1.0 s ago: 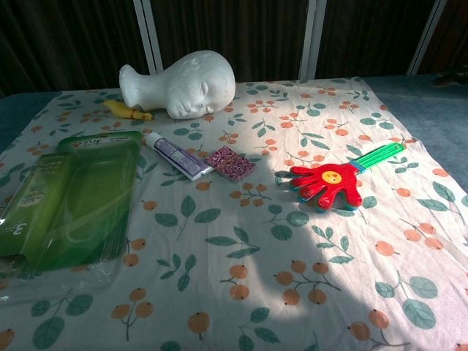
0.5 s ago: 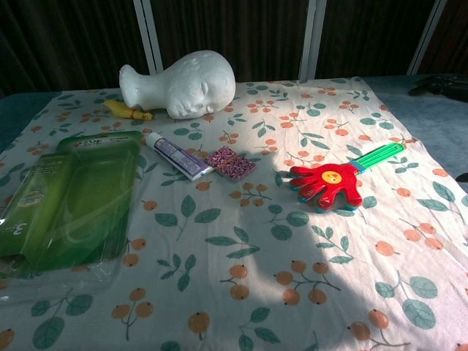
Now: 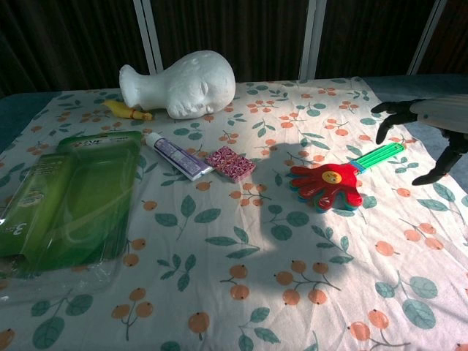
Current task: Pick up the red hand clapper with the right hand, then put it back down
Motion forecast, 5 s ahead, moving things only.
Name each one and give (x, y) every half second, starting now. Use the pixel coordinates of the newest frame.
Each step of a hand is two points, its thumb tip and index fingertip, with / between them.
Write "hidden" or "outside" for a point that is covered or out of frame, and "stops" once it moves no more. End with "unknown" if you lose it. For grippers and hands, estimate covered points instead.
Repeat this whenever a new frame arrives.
red hand clapper: (341, 177) (341, 177) (341, 177) (340, 177) (337, 172) (329, 161) (322, 132) (388, 26) (362, 87) (365, 121) (391, 23)
right robot hand: (413, 183)/(378, 143) (377, 174)/(355, 150) (361, 177)/(344, 156) (357, 176)/(346, 163) (355, 173)/(344, 159) (350, 165)/(341, 150) (340, 135)/(337, 117) (396, 51)/(401, 31) (381, 96)/(383, 77) (384, 125)/(381, 106) (400, 51)/(404, 29)

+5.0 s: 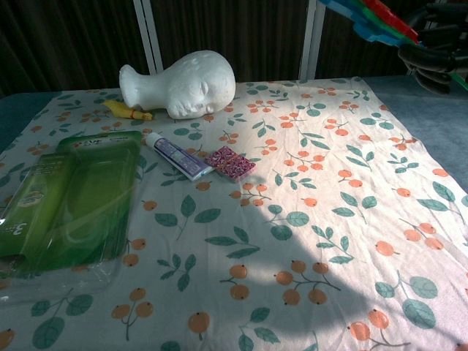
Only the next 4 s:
red hand clapper: (391, 23) (372, 96) (364, 123) hidden (369, 91) (359, 152) (354, 171) (357, 193) (358, 198)
right robot hand: (400, 51)/(404, 29) (391, 104)/(390, 83) (389, 125)/(385, 105) (423, 37)/(425, 22) (401, 81)/(401, 60) (383, 152)/(377, 133) (375, 172)/(368, 153) (384, 196)/(354, 127) (436, 175)/(402, 80)

